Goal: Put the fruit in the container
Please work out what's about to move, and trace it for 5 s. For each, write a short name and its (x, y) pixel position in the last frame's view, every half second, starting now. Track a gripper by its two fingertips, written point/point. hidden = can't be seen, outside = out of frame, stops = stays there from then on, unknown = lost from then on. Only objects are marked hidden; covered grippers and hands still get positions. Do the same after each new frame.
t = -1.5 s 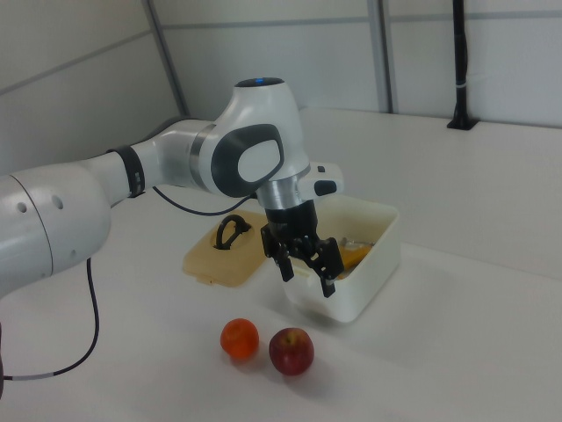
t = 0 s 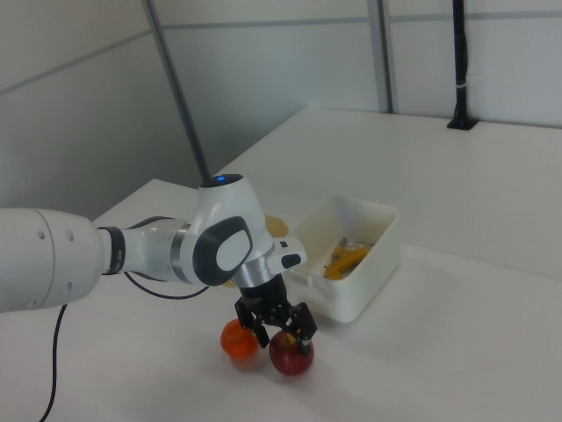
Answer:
red apple: (292, 352) (291, 334) (300, 314) (323, 288) (336, 274) stops
orange: (240, 338) (240, 338) (240, 338) (240, 338) (240, 338) (240, 338) (240, 331) (241, 322) (261, 301) (291, 274) (314, 254)
gripper: (307, 353)/(268, 346) (313, 353)/(278, 349) (312, 286)/(278, 278) (339, 249)/(307, 237) (329, 262)/(294, 249) (261, 307)/(226, 297) (256, 338)/(220, 331) (254, 342)/(224, 339) (274, 274)/(245, 268) (322, 252)/(293, 244) (334, 255)/(299, 245)

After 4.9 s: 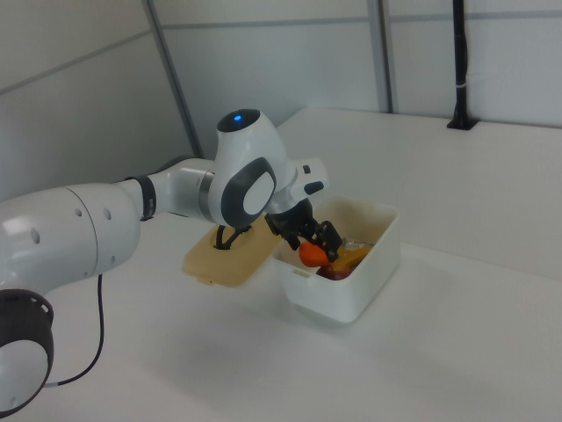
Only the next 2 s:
orange: (314, 252) (310, 262) (306, 272) (305, 276) (305, 276)
gripper: (333, 258)/(299, 248) (315, 260)/(279, 247) (317, 268)/(281, 254) stops

